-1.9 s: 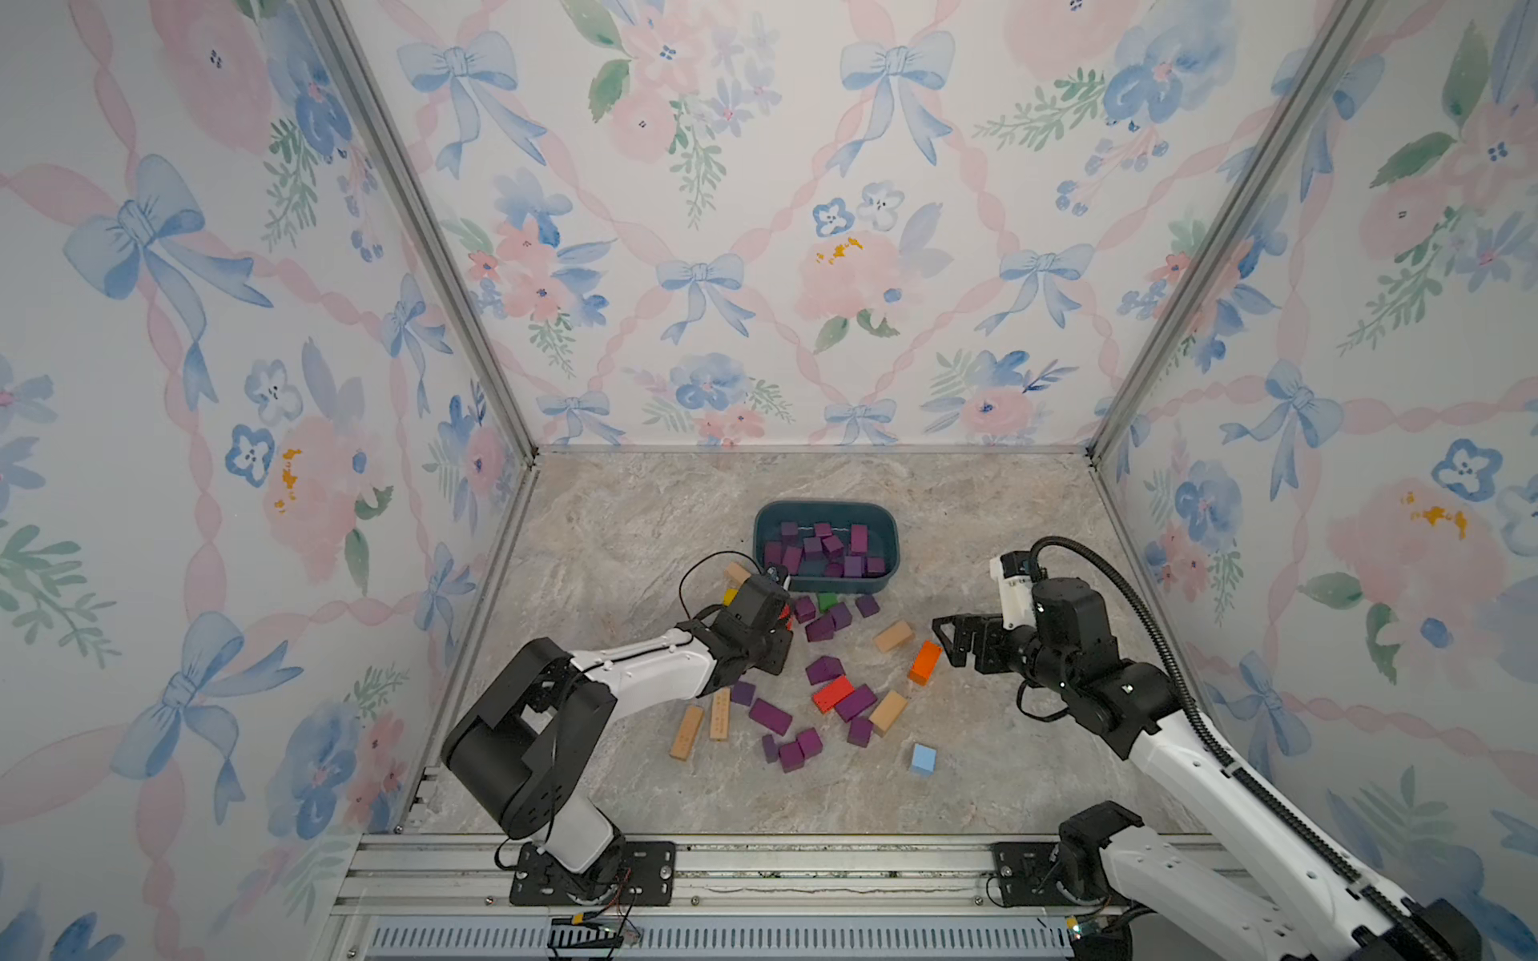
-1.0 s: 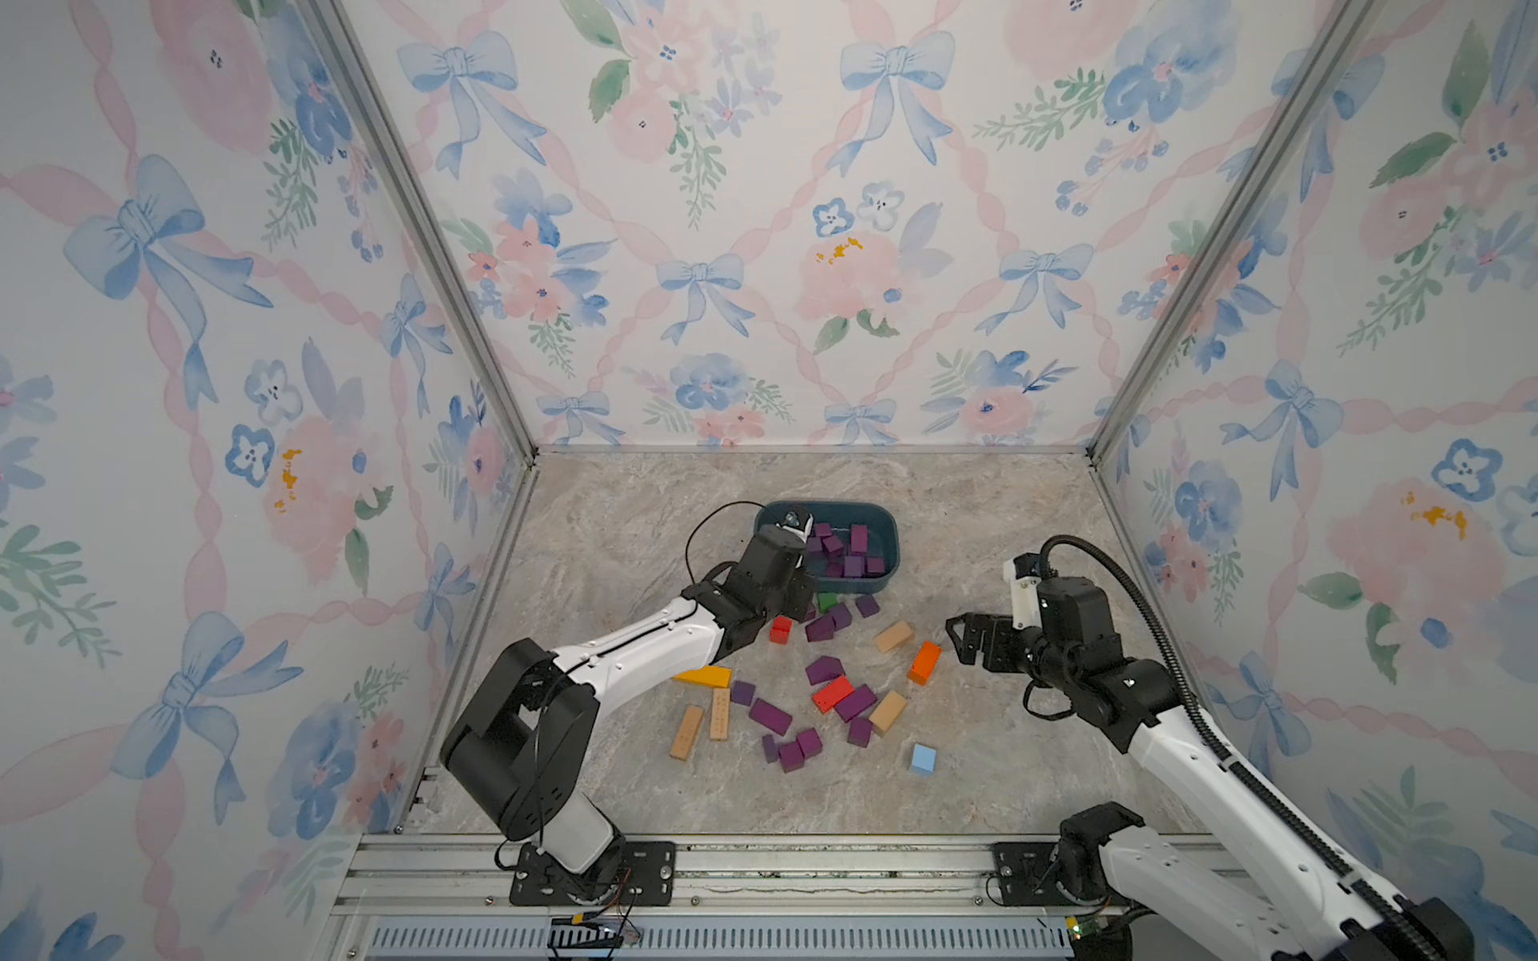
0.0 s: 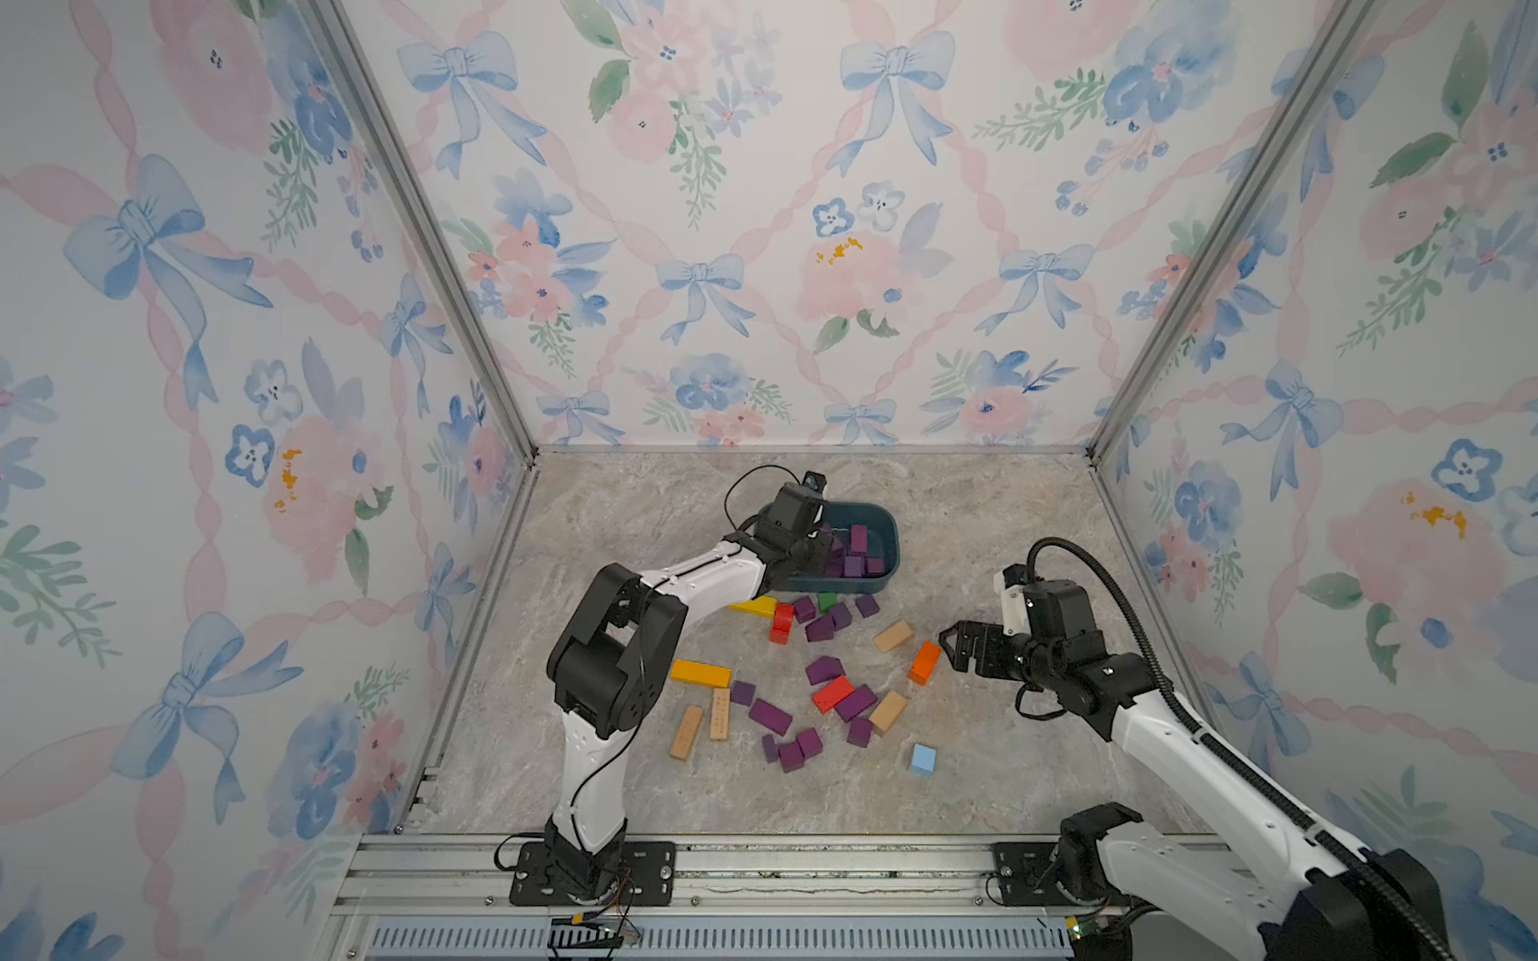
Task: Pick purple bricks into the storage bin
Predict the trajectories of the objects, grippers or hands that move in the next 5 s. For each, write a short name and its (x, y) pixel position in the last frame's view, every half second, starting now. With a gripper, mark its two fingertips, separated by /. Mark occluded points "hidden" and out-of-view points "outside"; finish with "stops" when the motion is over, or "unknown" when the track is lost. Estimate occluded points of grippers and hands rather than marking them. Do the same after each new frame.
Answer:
robot's left gripper: (807, 536)/(821, 541) (775, 518)/(825, 532) (750, 523)/(809, 537) (716, 581)/(777, 600) (713, 607)/(772, 636) (715, 610)/(773, 641) (708, 613)/(766, 642) (704, 612)/(764, 641) (704, 612)/(763, 641) (703, 614)/(762, 642) (726, 610)/(783, 635)
robot's right gripper: (943, 637)/(997, 644) (935, 642)/(988, 647) (893, 650)/(948, 643) (865, 627)/(901, 621) (861, 614)/(889, 609) (859, 613)/(885, 609) (862, 609)/(879, 607) (864, 602)/(879, 600) (856, 559)/(869, 559) (856, 558)/(889, 561) (884, 560)/(925, 558)

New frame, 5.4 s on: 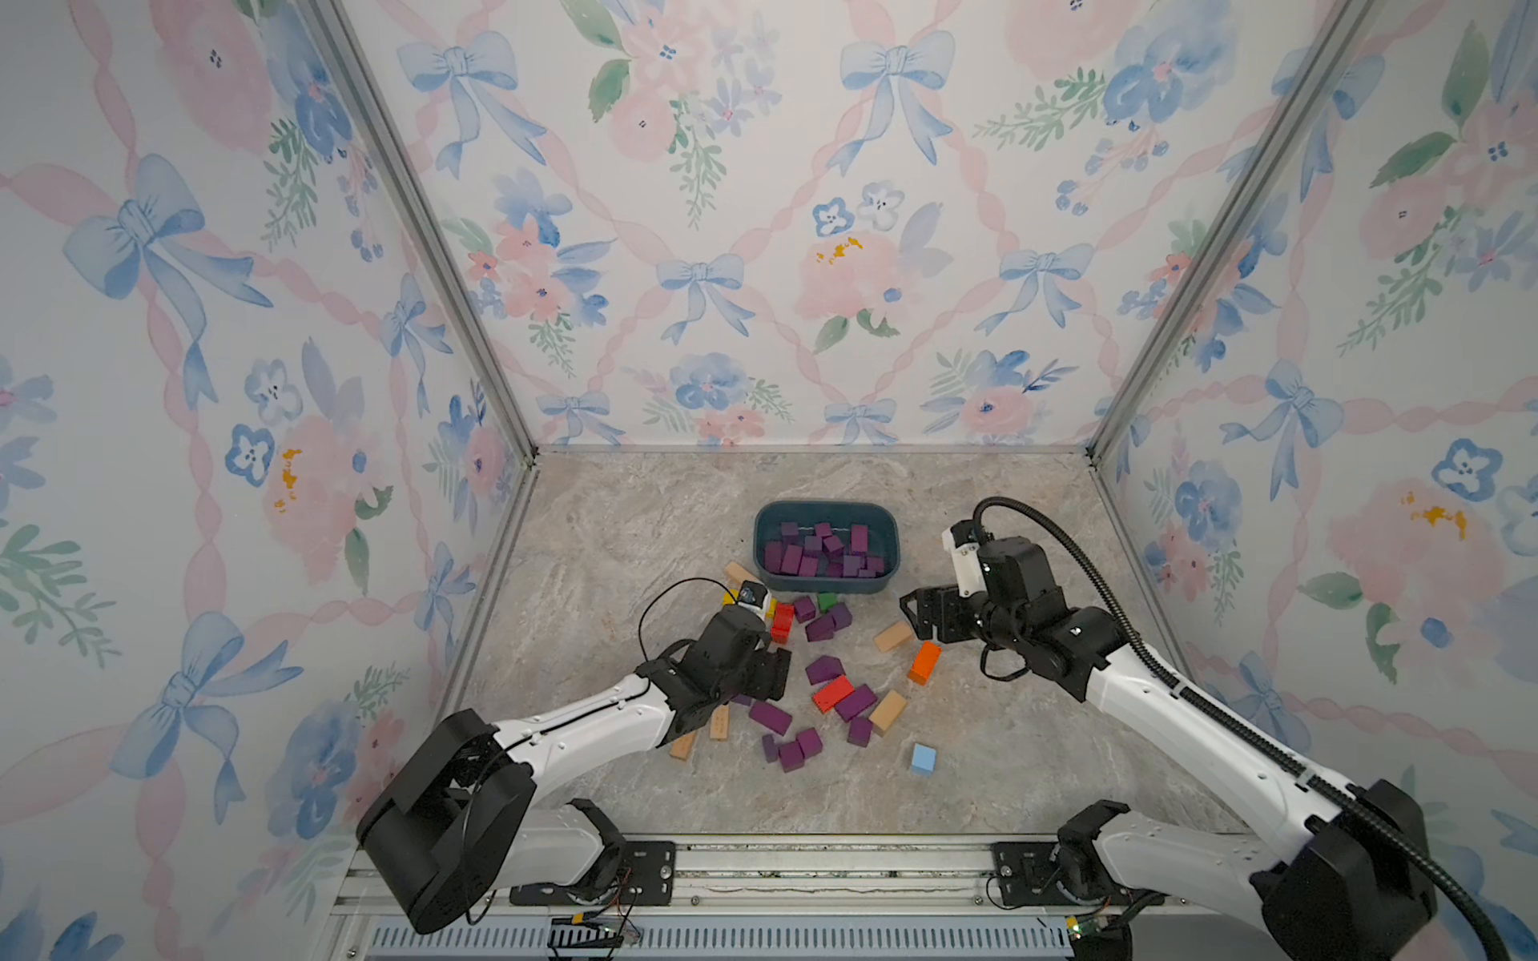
robot's left gripper: (740, 644)/(788, 659) (734, 683)/(768, 690) (731, 688)/(762, 694) (727, 689)/(754, 694) (742, 673)/(760, 678) (806, 538)/(824, 543) (775, 525)/(804, 531) (750, 532)/(803, 543) (733, 568)/(793, 585) (723, 624)/(778, 654) (725, 625)/(780, 656)
robot's right gripper: (903, 602)/(954, 596) (915, 625)/(969, 619) (922, 626)/(975, 621) (926, 628)/(980, 623) (929, 629)/(984, 624) (930, 632)/(983, 631) (925, 636)/(979, 636) (925, 636)/(980, 633) (888, 636)/(942, 628) (852, 641)/(893, 629) (832, 637)/(866, 628)

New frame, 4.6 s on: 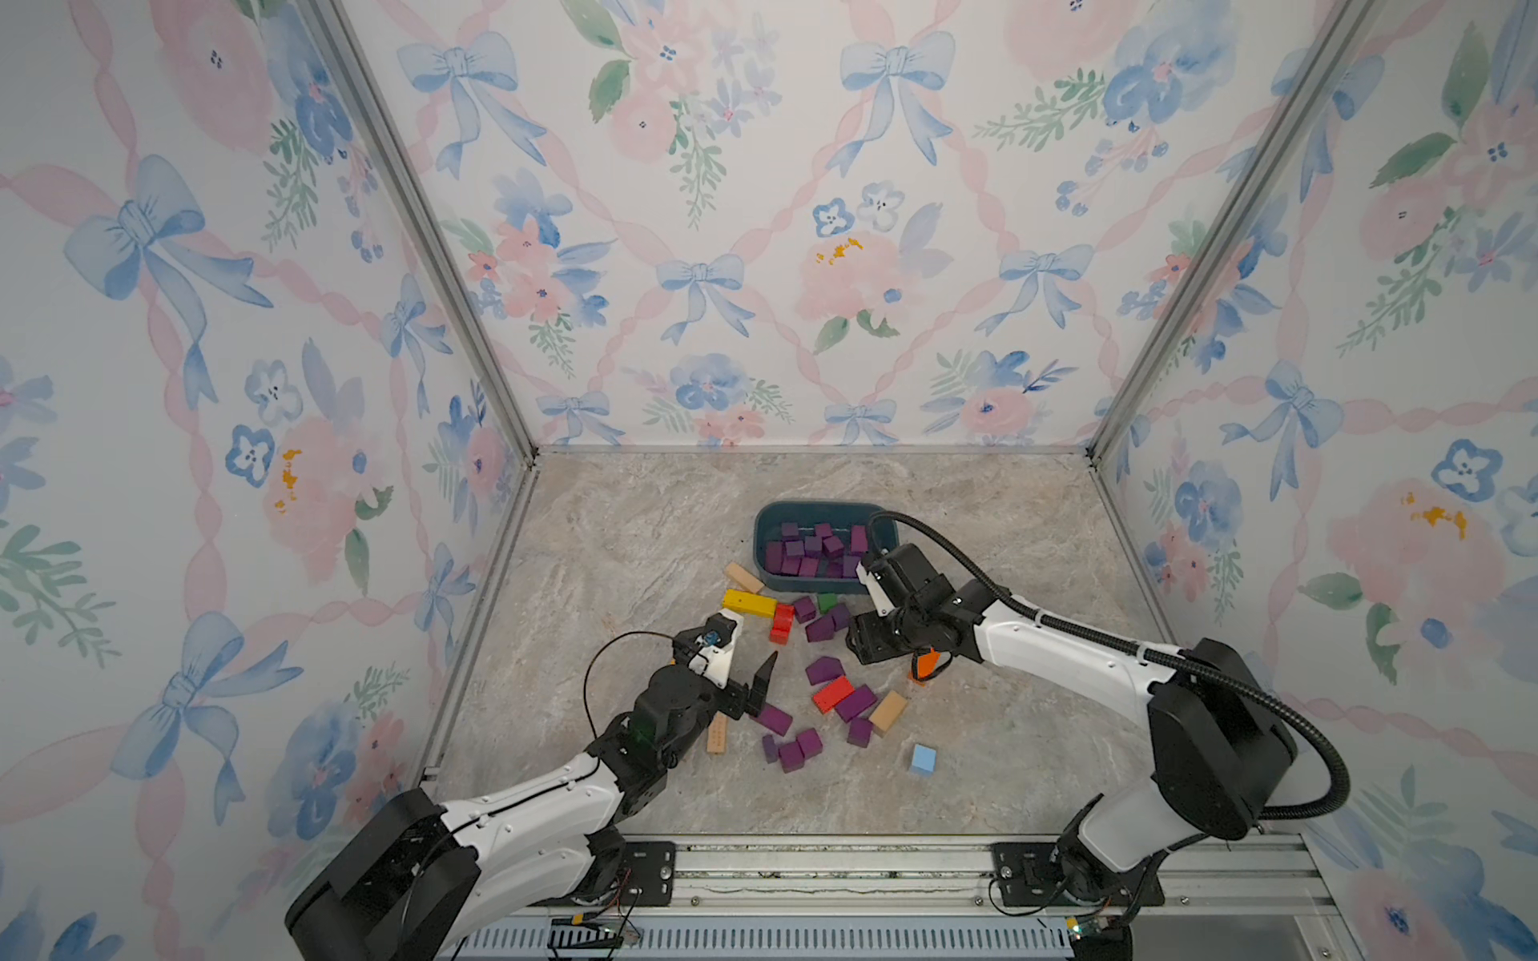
purple cube: (839, 615) hidden hidden hidden hidden hidden hidden (860, 543) stops
robot's left gripper: (720, 625)/(776, 655) (726, 625)/(781, 656) (726, 624)/(781, 656) (726, 627)/(781, 658) (726, 627)/(780, 658) (726, 627)/(781, 658) (727, 628)/(781, 659) (734, 618)/(789, 648) (768, 587)/(823, 608) (794, 604)/(826, 613) (804, 602)/(830, 603)
robot's right gripper: (848, 643)/(885, 632) (832, 631)/(864, 623) (837, 623)/(867, 615) (836, 616)/(864, 609) (841, 616)/(863, 610) (847, 615)/(862, 611) (846, 561)/(863, 558) (855, 530)/(872, 529) (868, 546)/(916, 544) (901, 570)/(959, 568) (928, 593)/(991, 590)

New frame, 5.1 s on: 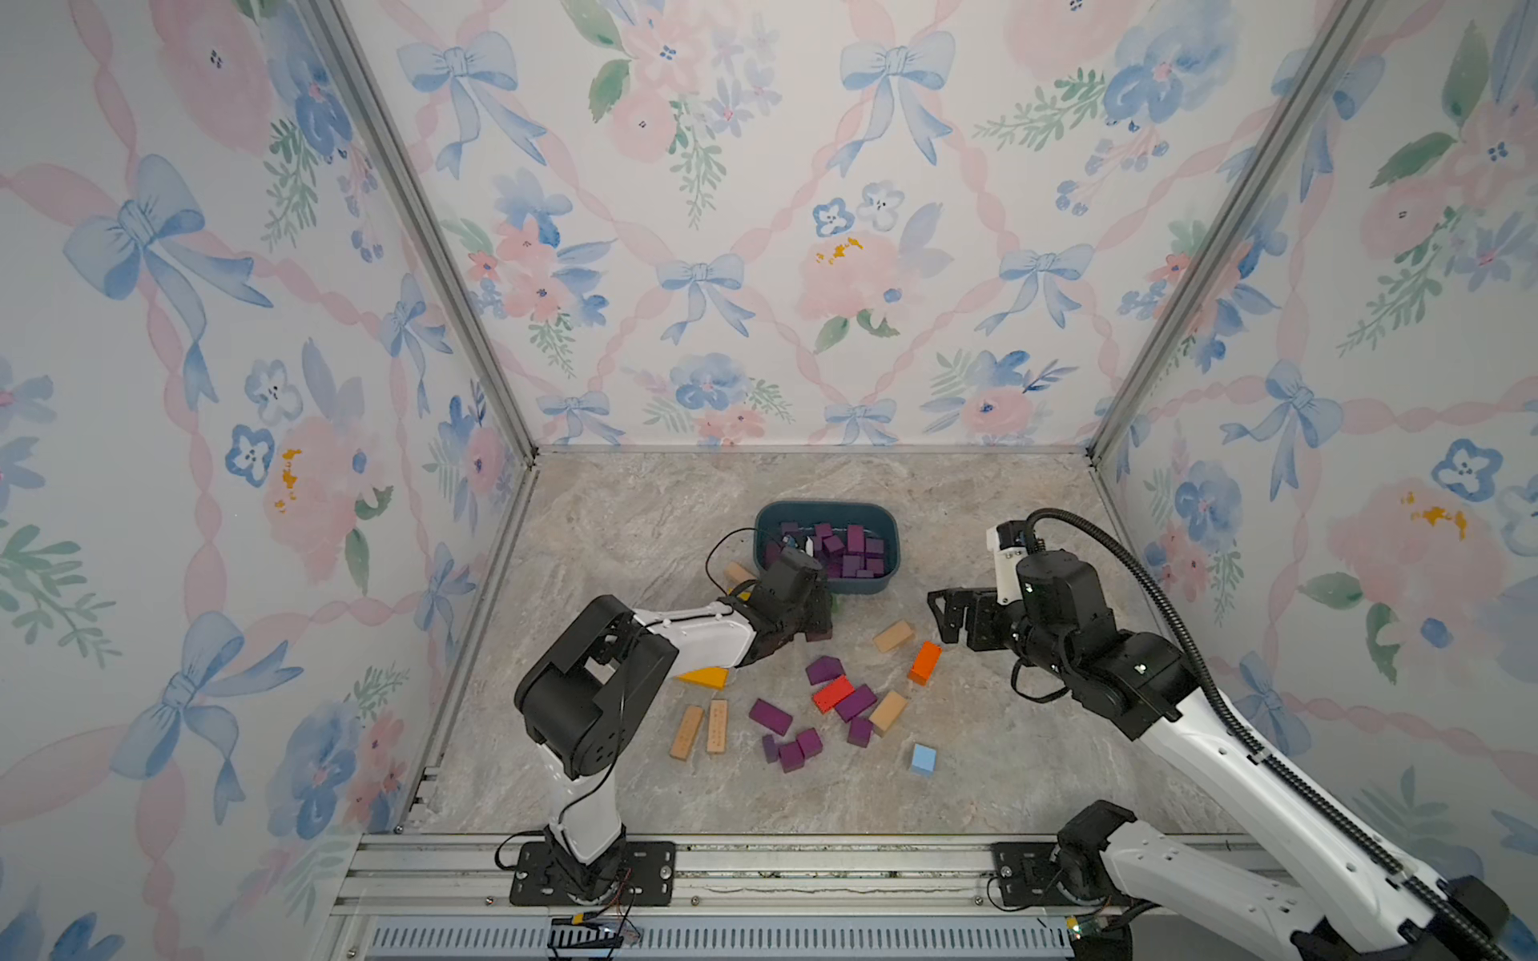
robot's left gripper: (805, 600)/(831, 601) (794, 603)/(823, 604) (787, 616)/(816, 617) (788, 611)/(817, 612) (795, 608)/(813, 610) (814, 571)/(833, 574) (792, 533)/(811, 533) (767, 529)/(822, 530) (730, 541)/(791, 544) (695, 591)/(756, 594) (696, 594)/(756, 597)
robot's right gripper: (932, 596)/(995, 594) (935, 600)/(999, 598) (935, 604)/(999, 603) (937, 606)/(1000, 605) (938, 605)/(1001, 604) (936, 609)/(997, 613) (934, 632)/(992, 638) (920, 638)/(973, 642) (881, 693)/(922, 674) (847, 740)/(873, 719) (836, 739)/(861, 719)

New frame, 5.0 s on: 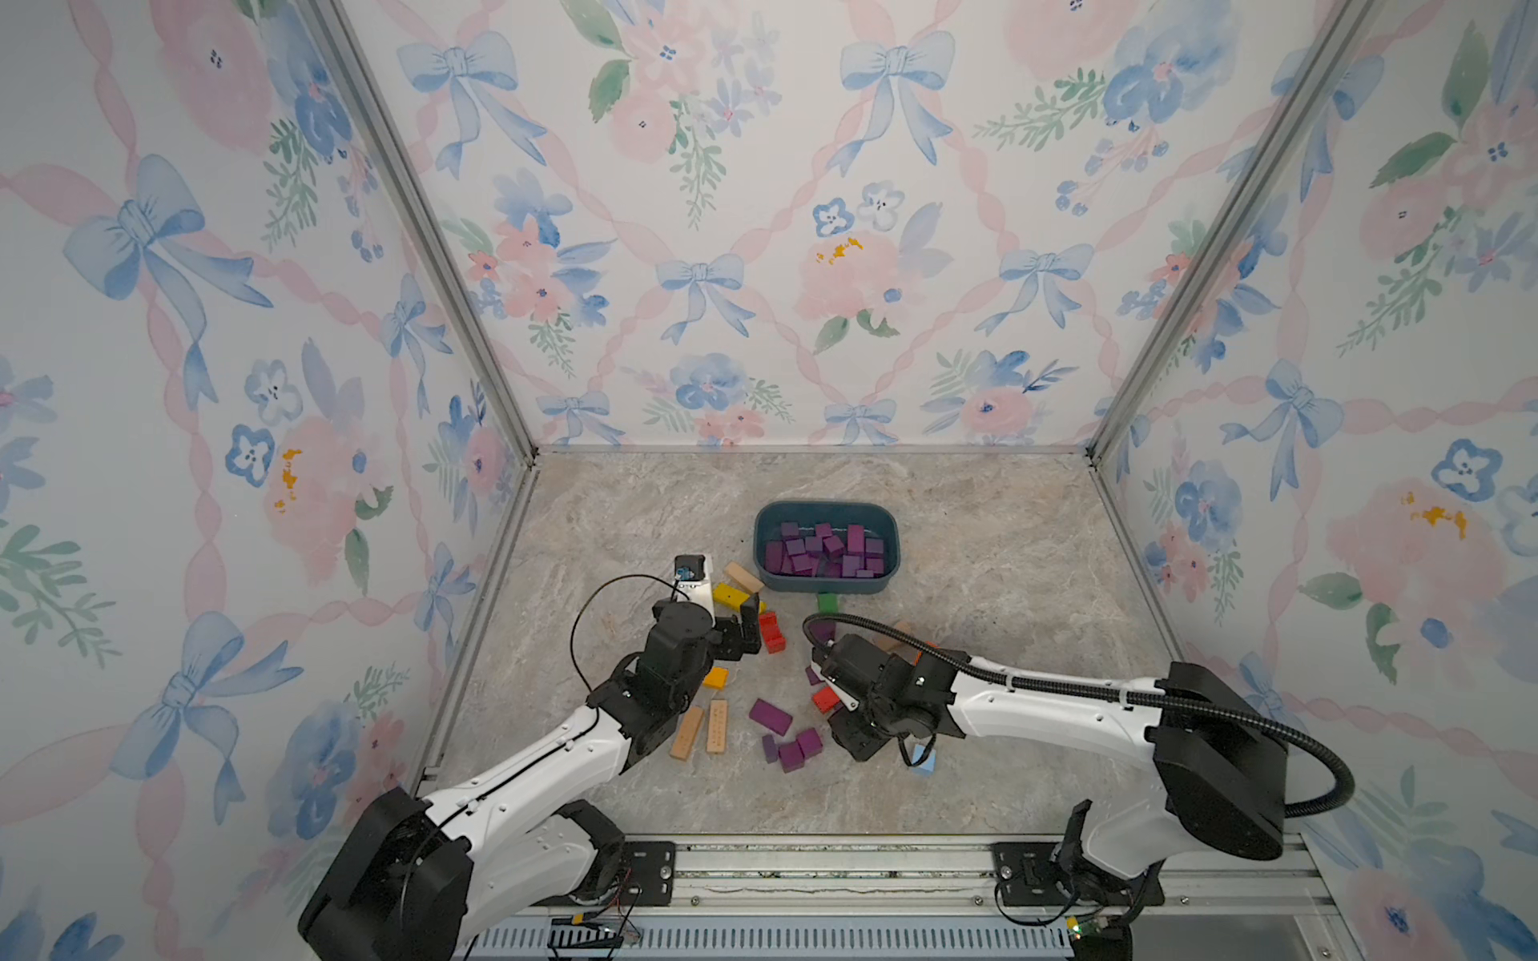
robot's left gripper: (696, 594)/(756, 597) (696, 596)/(757, 599) (696, 597)/(757, 600) (690, 594)/(750, 594) (688, 594)/(748, 594) (690, 597)/(749, 597) (689, 600)/(748, 600) (694, 604)/(753, 606) (702, 626)/(762, 629) (738, 687)/(784, 693) (747, 732)/(777, 736)
robot's right gripper: (836, 739)/(861, 719) (845, 736)/(870, 714) (843, 739)/(866, 716) (846, 742)/(869, 718) (849, 738)/(863, 722) (850, 724)/(863, 712) (854, 601)/(869, 595) (867, 549)/(889, 547) (860, 542)/(906, 537) (878, 561)/(928, 552) (888, 568)/(935, 560)

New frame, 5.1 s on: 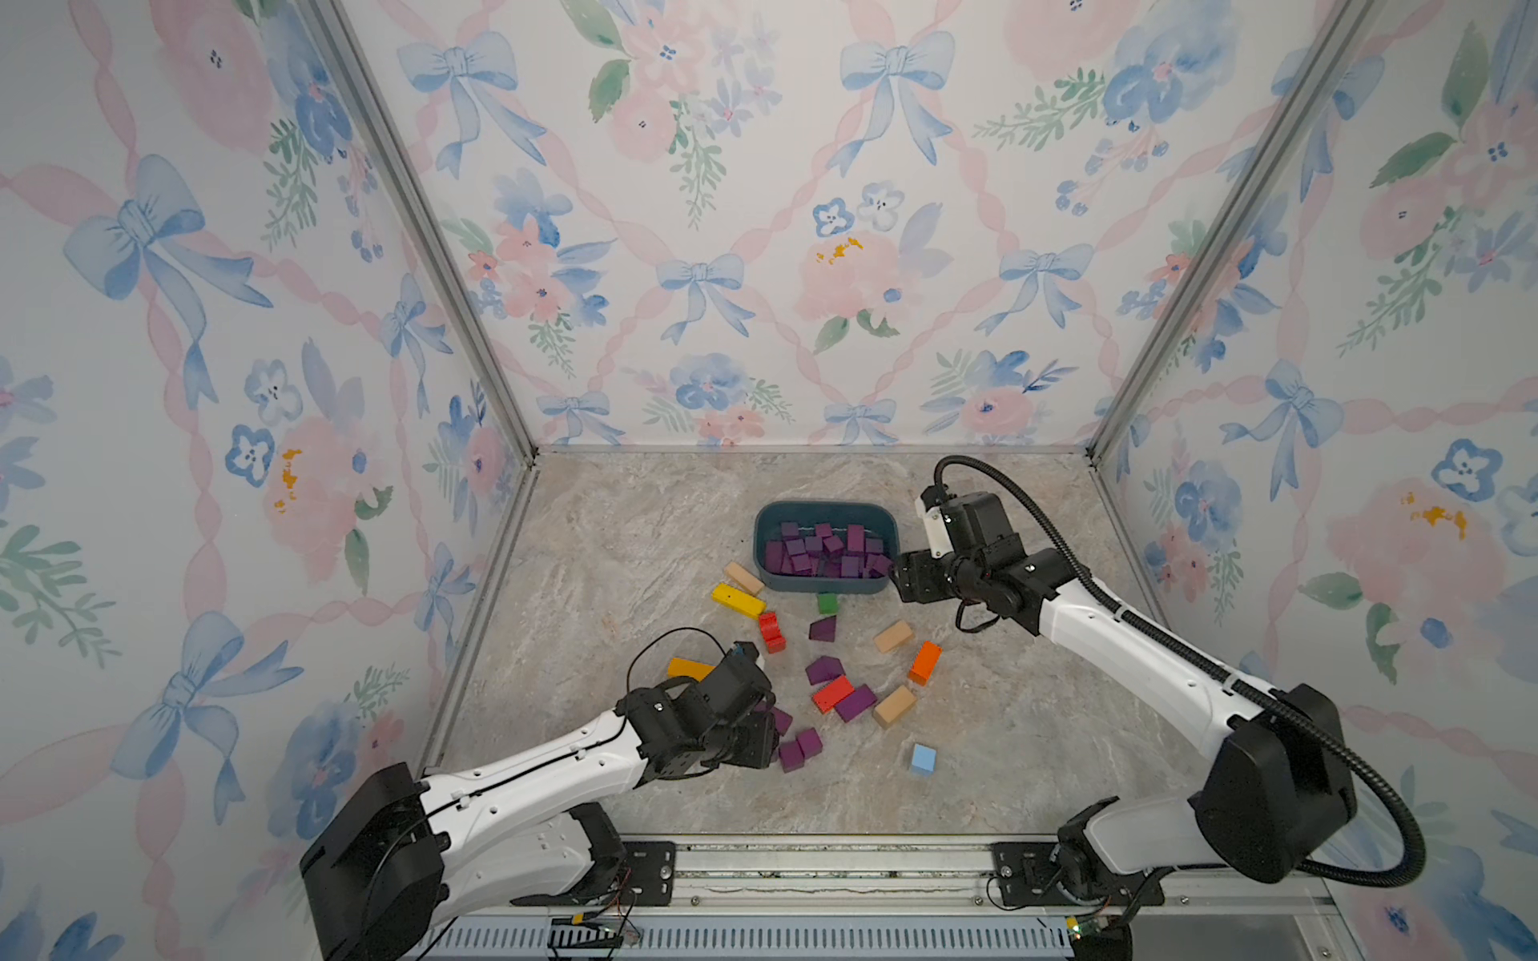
small purple brick: (769, 747) hidden hidden hidden hidden hidden hidden hidden (783, 536) stops
robot's left gripper: (747, 736)/(777, 740) (750, 738)/(778, 742) (752, 738)/(776, 742) (756, 734)/(774, 738) (763, 741)/(770, 742) (776, 681)/(783, 682) (790, 531)/(798, 533) (752, 507)/(788, 513) (727, 500)/(776, 504) (690, 575)/(745, 578) (689, 583)/(747, 584)
robot's right gripper: (890, 572)/(936, 564) (894, 580)/(938, 572) (898, 585)/(941, 578) (905, 585)/(948, 579) (910, 581)/(953, 576) (912, 585)/(955, 580) (915, 587)/(959, 582) (901, 602)/(946, 595) (874, 644)/(918, 624) (837, 712)/(872, 686) (809, 739)/(839, 715)

